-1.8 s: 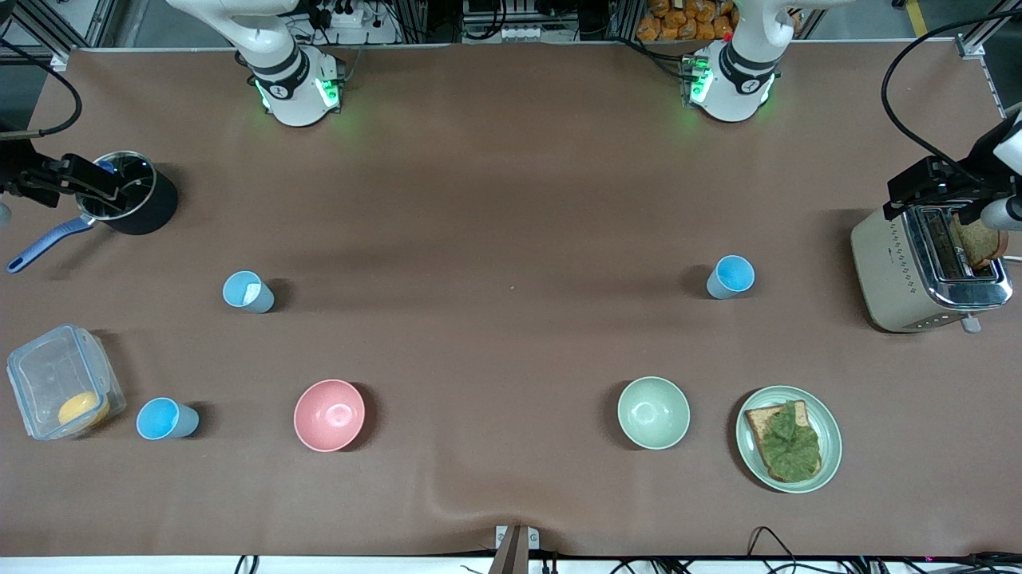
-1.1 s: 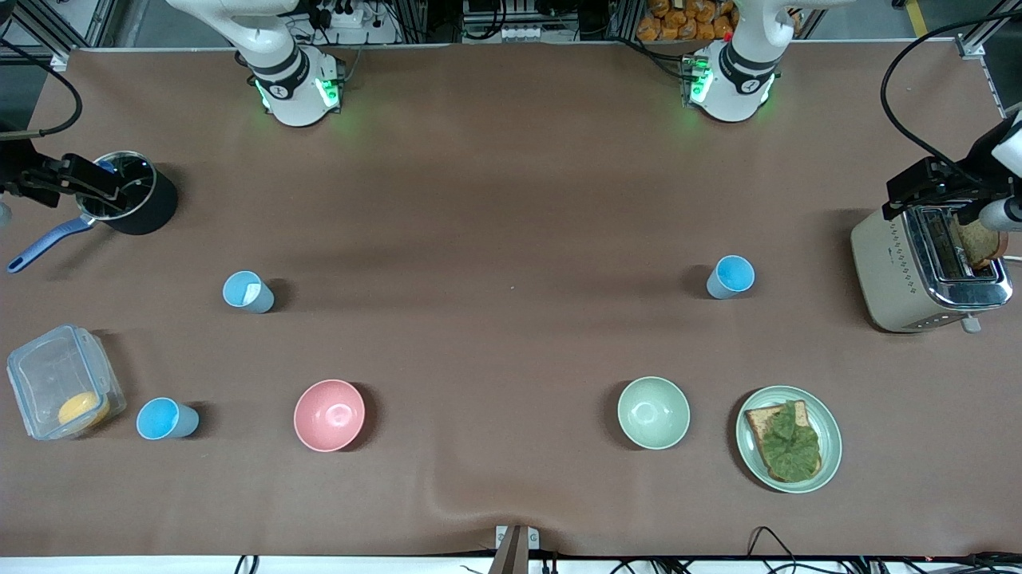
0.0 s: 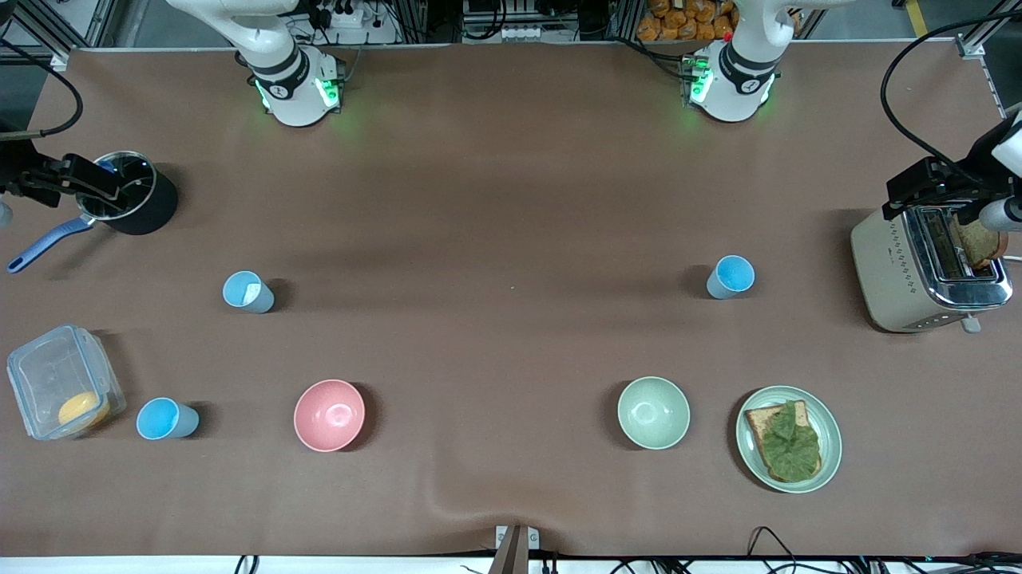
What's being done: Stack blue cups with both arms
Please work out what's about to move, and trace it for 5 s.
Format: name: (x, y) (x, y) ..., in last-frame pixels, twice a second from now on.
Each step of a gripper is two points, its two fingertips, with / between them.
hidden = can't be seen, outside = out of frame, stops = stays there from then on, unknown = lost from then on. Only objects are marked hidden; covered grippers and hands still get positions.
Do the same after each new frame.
pale blue cup: (248, 292) (248, 292) (248, 292) (248, 292) (248, 292) (248, 292) (248, 292) (248, 292) (248, 292) (264, 291) (345, 285)
robot's right gripper: (61, 201)/(124, 203) (61, 201)/(124, 203) (61, 201)/(124, 203) (62, 201)/(124, 203) (78, 217)/(139, 219) (144, 286)/(195, 288) (169, 293)/(214, 289) (182, 289)/(226, 285) (201, 287)/(240, 284) (227, 288)/(234, 287) (258, 291)/(259, 291)

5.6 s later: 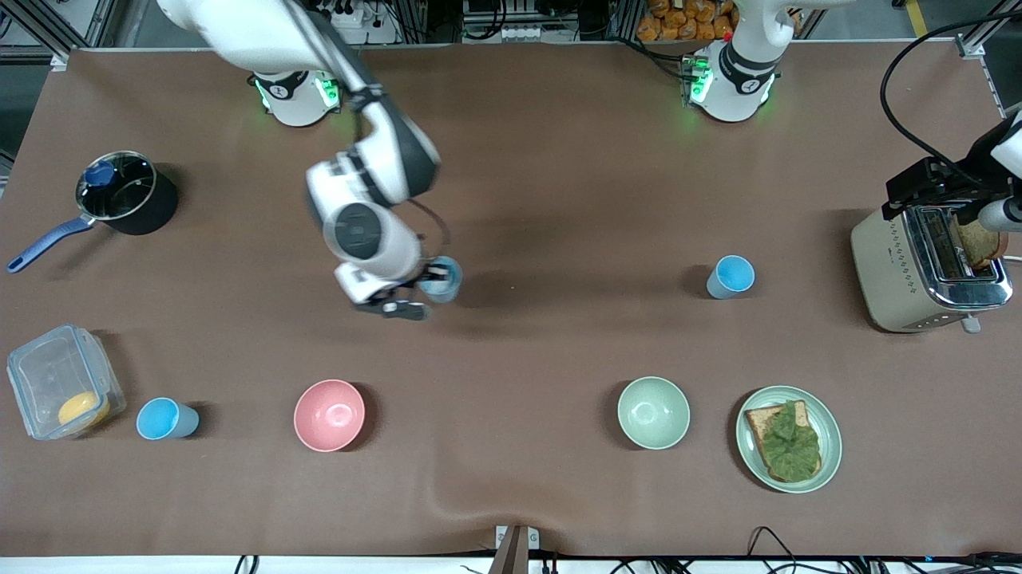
pale blue cup: (441, 279) (525, 277) (562, 273) (569, 279) stops
robot's left gripper: (887, 215)/(956, 218) (887, 215)/(957, 218) (888, 215)/(957, 218) (888, 215)/(957, 218) (888, 215)/(957, 218) (885, 215)/(953, 219) (833, 242)/(897, 250) (788, 271)/(845, 279) (764, 280)/(815, 288) (722, 284)/(769, 283) (707, 277)/(752, 282)
robot's right gripper: (421, 275)/(423, 275) (512, 271)/(514, 271) (549, 269)/(550, 269) (552, 272)/(562, 274) (538, 271)/(577, 279) (468, 272)/(512, 282) (355, 287)/(403, 296) (266, 281)/(318, 290) (136, 231)/(194, 239) (65, 197)/(125, 205) (64, 202)/(123, 211)

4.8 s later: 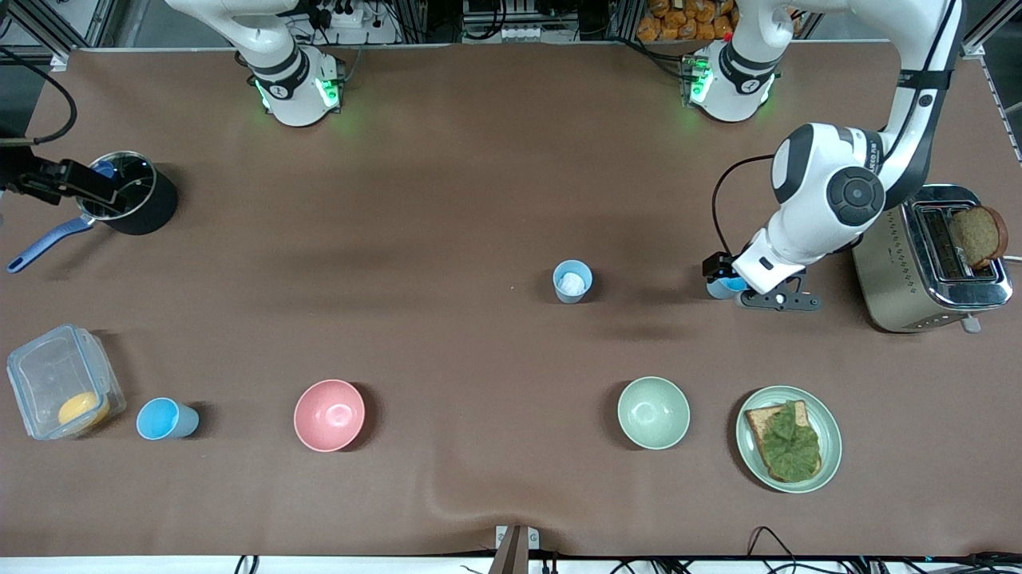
bright blue cup: (730, 277) (730, 277) (730, 277) (730, 277) (730, 277) (731, 279) (728, 290) (684, 289) (608, 279) (579, 273) (576, 273)
robot's left gripper: (712, 280)/(758, 282) (702, 277)/(747, 281) (695, 280)/(737, 279) (695, 277)/(737, 276) (698, 276)/(731, 275) (714, 280)/(718, 279) (722, 287)/(724, 287) (676, 285)/(677, 285) (594, 259)/(596, 259) (563, 261)/(564, 261) (560, 263)/(562, 263)
robot's right gripper: (62, 199)/(122, 205) (62, 210)/(120, 221) stops

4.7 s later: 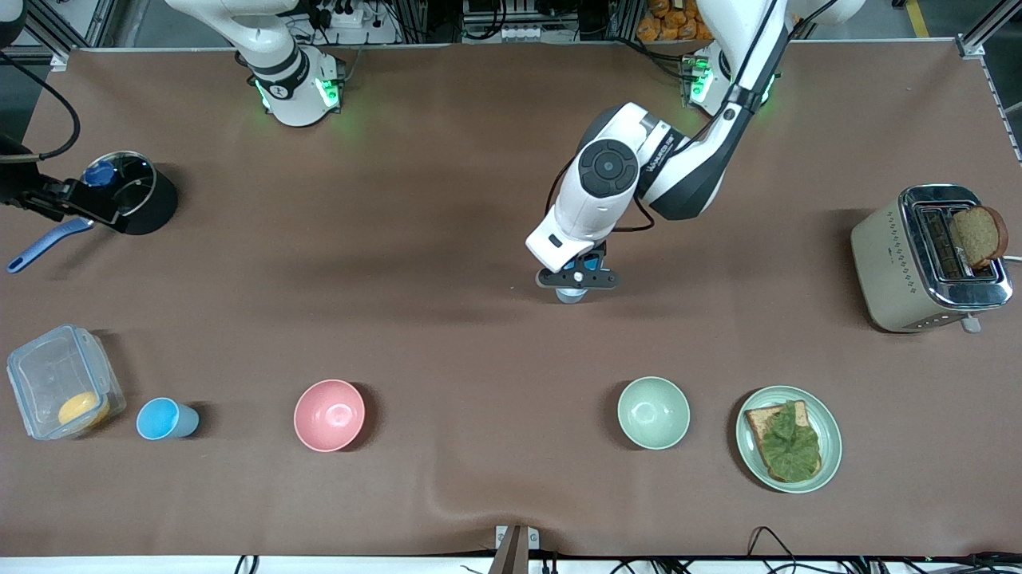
robot's left gripper: (560, 262)/(562, 262) (561, 264)/(562, 264) (559, 268)/(561, 268) (550, 268)/(569, 268) (567, 287)/(607, 285) (704, 303)/(754, 292) (832, 252)/(888, 244) (881, 187)/(944, 176) (876, 197)/(941, 187) (882, 220)/(948, 209) (887, 220)/(953, 208)

